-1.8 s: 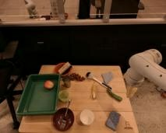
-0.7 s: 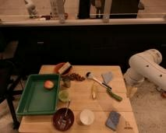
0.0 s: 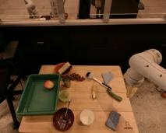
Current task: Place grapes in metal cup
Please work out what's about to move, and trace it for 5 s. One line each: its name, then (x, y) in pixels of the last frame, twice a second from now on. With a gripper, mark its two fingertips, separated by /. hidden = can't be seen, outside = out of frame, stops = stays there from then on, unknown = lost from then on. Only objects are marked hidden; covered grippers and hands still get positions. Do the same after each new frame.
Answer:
robot's right gripper: (128, 97)/(123, 78) (128, 97)/(123, 78) (121, 95)/(112, 76) (114, 90)/(103, 74) (106, 88)/(95, 74) (102, 88)/(91, 73) (102, 88)/(91, 73) (96, 84)/(87, 70) (91, 83)/(82, 69) (86, 82)/(77, 69) (82, 81)/(74, 69)

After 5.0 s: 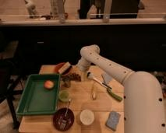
bunch of red grapes: (74, 77) (74, 77) (74, 77) (74, 77) (74, 77) (74, 77) (73, 77) (73, 76) (74, 74) (76, 72) (75, 69)
robot's right gripper: (82, 81)/(74, 69) (80, 82)/(73, 70) (79, 83)/(74, 72) (79, 83)/(74, 72) (79, 84)/(74, 72) (78, 82)/(74, 74) (76, 79)/(75, 77) (77, 77)/(77, 76) (78, 75)/(78, 74) (80, 73)/(79, 72) (80, 69)/(79, 68)

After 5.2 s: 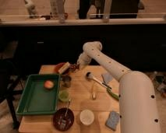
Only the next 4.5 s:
bunch of red grapes: (74, 68) (69, 69) (64, 71) (64, 74) (63, 76) (63, 78) (64, 78) (64, 79) (64, 80) (64, 80)
robot's right gripper: (78, 68)/(78, 67) (72, 68)/(71, 67) (67, 71)/(67, 70) (66, 74)/(66, 73) (66, 76)/(65, 75) (66, 77)/(65, 76) (67, 78)/(65, 75) (71, 81)/(62, 72) stops

